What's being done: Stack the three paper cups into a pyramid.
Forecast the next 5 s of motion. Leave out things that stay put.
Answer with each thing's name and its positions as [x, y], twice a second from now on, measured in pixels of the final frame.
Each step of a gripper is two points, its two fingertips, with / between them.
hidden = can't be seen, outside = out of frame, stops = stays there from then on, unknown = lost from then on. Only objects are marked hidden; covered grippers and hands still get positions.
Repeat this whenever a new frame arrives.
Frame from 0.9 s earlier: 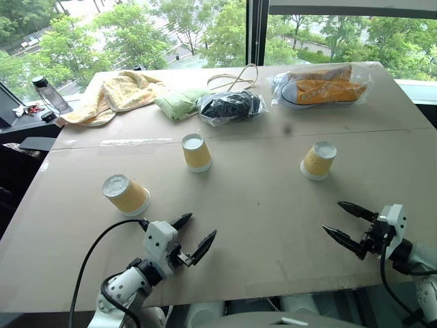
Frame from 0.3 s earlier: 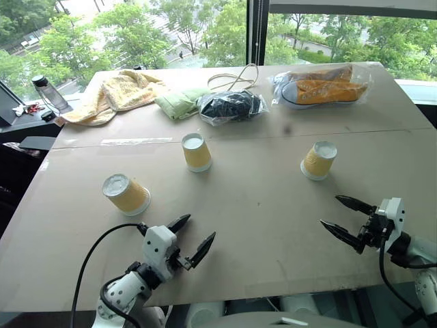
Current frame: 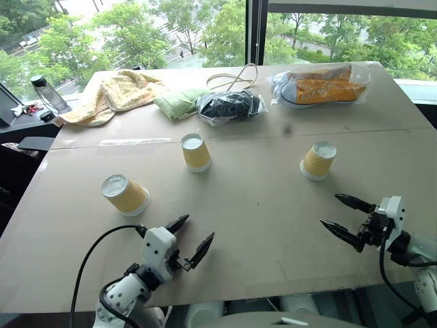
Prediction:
yellow paper cup: [126, 194] [126, 194] [126, 194] [123, 191] [142, 187] [195, 186] [247, 184] [251, 184] stops
left gripper: [189, 215]/[214, 232] [141, 193]/[179, 197] [89, 196]/[132, 188] [97, 191]/[133, 184] [127, 183]/[150, 181] [185, 177]/[201, 184] [242, 172]/[252, 187] [243, 161]/[254, 182] [239, 149]/[251, 178] [238, 143]/[251, 177] [233, 146]/[246, 181]
right gripper: [335, 195]/[320, 219] [296, 185]/[287, 220] [293, 165]/[285, 200] [292, 168]/[284, 205] [297, 172]/[288, 208] [310, 176]/[298, 209] [324, 180]/[309, 210] [330, 169]/[311, 193] [337, 154]/[314, 170] [338, 143]/[315, 154] [327, 146]/[306, 157]

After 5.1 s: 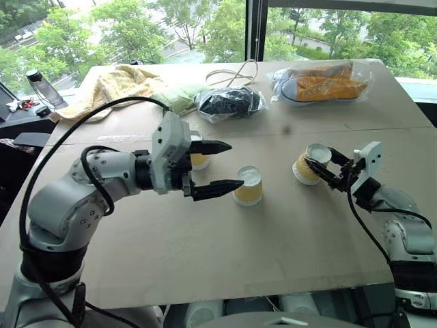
yellow paper cup: [311, 165] [282, 189] stops
yellow paper cup: [198, 150] [198, 150] [198, 150] [198, 150] [198, 150] [211, 142] [223, 133] [254, 140] [274, 164] stops
left gripper: [232, 147]/[244, 182] [208, 173]/[221, 206] [195, 163]/[212, 189] [178, 150]/[200, 168] [169, 137]/[195, 148] [193, 126]/[214, 137] [216, 114]/[233, 126] [258, 114]/[270, 134] [283, 137]/[292, 165] [287, 135]/[294, 165] [257, 141]/[268, 171]
right gripper: [325, 147]/[305, 158] [290, 169]/[274, 186] [302, 161]/[287, 183] [320, 151]/[303, 179] [337, 142]/[320, 176] [342, 143]/[324, 177] [346, 144]/[327, 178] [349, 151]/[329, 185] [352, 155]/[329, 189] [351, 154]/[329, 188] [347, 163]/[327, 193]

